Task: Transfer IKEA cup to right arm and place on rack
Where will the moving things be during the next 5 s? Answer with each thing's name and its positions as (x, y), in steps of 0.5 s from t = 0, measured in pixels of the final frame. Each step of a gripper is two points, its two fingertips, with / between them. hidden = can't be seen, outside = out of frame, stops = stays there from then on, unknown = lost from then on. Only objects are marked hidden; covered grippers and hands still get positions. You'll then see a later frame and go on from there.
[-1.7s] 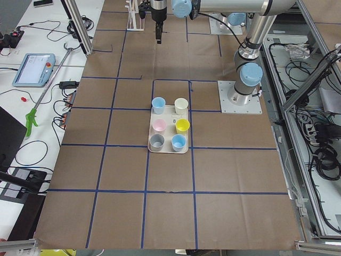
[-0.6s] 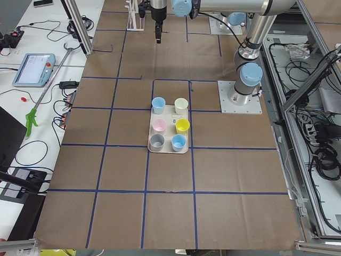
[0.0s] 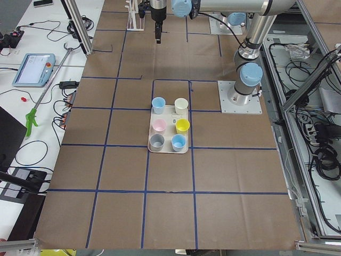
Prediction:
light blue cup: (158, 106) (158, 106) (158, 106) (158, 106) (158, 106) (158, 106) (159, 106) (160, 107) (161, 107) (155, 90) (147, 75)
robot's left gripper: (159, 44)/(160, 34) (155, 55)/(158, 44) (155, 73)/(157, 61) (156, 88)/(159, 75) (159, 94)/(161, 82) (159, 101)/(160, 89) (161, 105)/(162, 93) (161, 104)/(162, 95) (162, 102)/(162, 101) (158, 95)/(158, 95) (151, 69)/(151, 68)

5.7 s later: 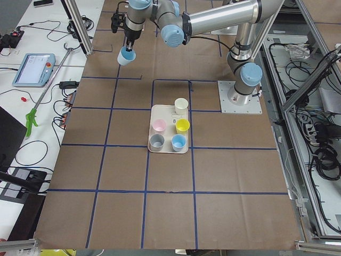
light blue cup: (126, 57) (120, 39) (126, 29) (131, 27) (134, 29) (136, 31) stops
robot's left gripper: (128, 50)/(128, 50) (123, 37)/(123, 36) (133, 25)/(134, 25) (139, 27)/(140, 27) (141, 29)/(141, 29) stops
robot's right gripper: outside outside outside/(142, 2) outside/(147, 10) (140, 11)/(148, 21) (138, 13)/(146, 24) (138, 18)/(145, 27) (135, 21)/(142, 31) (132, 23)/(139, 32) (130, 24)/(137, 33) (130, 27)/(137, 36)

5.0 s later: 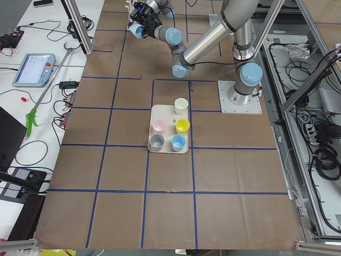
light blue cup: (136, 30) (137, 30) (137, 30) (138, 30) (138, 30) (137, 27) (133, 19) (131, 12) hidden hidden hidden
robot's left gripper: (143, 28)/(143, 28) (143, 28)/(143, 27) (143, 28)/(143, 27) (142, 28)/(143, 27) (138, 33)/(146, 24) (139, 42)/(147, 31) (135, 48)/(142, 35) (133, 44)/(136, 31) (148, 43)/(149, 31) (160, 41)/(160, 30) (164, 44)/(164, 34)
robot's right gripper: (130, 27)/(137, 36) (131, 29)/(139, 37) (132, 30)/(138, 38) (132, 32)/(138, 38) (132, 31)/(138, 37) (132, 29)/(137, 35) (127, 18)/(131, 24) (124, 7)/(125, 10) outside outside outside

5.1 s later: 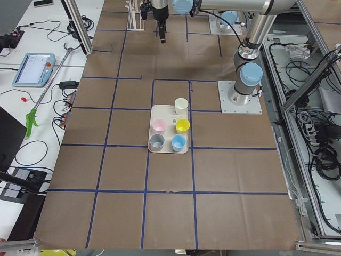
light blue cup: hidden (124, 1) (125, 2) (126, 5) (127, 9) (128, 12) stops
cream cup: (181, 106) (181, 106) (181, 106) (181, 106) (181, 106) (182, 107) (183, 108) (179, 102) (167, 85) (156, 69) (141, 56)
robot's left gripper: (166, 49)/(166, 38) (175, 72)/(175, 59) (181, 88)/(181, 75) (184, 95)/(183, 82) (184, 103)/(183, 91) (183, 107)/(183, 95) (184, 108)/(183, 99) (183, 104)/(183, 104) (175, 84)/(175, 84) (160, 65)/(160, 65) (141, 55)/(141, 55)
robot's right gripper: outside (121, 1)/outside (122, 3)/outside (123, 5)/(124, 0) (123, 4)/outside outside outside outside outside/(133, 3) (132, 1)/(136, 11) (133, 4)/(138, 16)

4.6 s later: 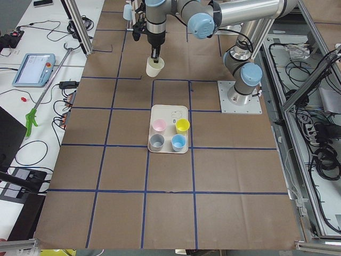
cream cup: (155, 67) (140, 54) (125, 42) (130, 35) (136, 29) (139, 26) (142, 25) stops
robot's left gripper: (158, 64)/(158, 63) (139, 54)/(139, 54) (129, 38)/(130, 37) (137, 31)/(137, 31) (142, 27)/(142, 26) (145, 24)/(146, 24) stops
robot's right gripper: (132, 1)/(136, 12) (133, 4)/(138, 16) (133, 4)/(138, 16) (133, 2)/(139, 15) (134, 3)/(139, 16) (134, 6)/(140, 19) (134, 8)/(140, 21) (135, 13)/(141, 25) stops

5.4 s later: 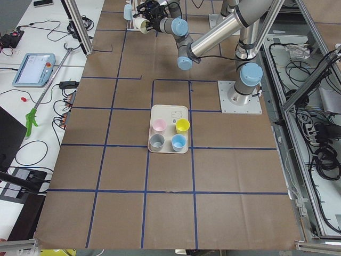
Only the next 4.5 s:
cream cup: (142, 25) (142, 25) (142, 25) (142, 25) (142, 24) (142, 24) (139, 20) (137, 17) hidden hidden
robot's left gripper: (147, 24)/(147, 23) (147, 24)/(147, 23) (147, 24)/(147, 23) (147, 24)/(147, 24) (147, 24)/(147, 24) (145, 25)/(149, 23) (141, 27)/(152, 21) (139, 38)/(148, 29) (135, 43)/(143, 33) (135, 46)/(141, 35)
robot's right gripper: (134, 18)/(141, 30) (135, 19)/(142, 31) (136, 19)/(142, 32) (136, 20)/(142, 31) (136, 21)/(141, 30) (136, 21)/(141, 30) (135, 21)/(140, 30) (133, 17)/(137, 26) (128, 7)/(131, 14) outside

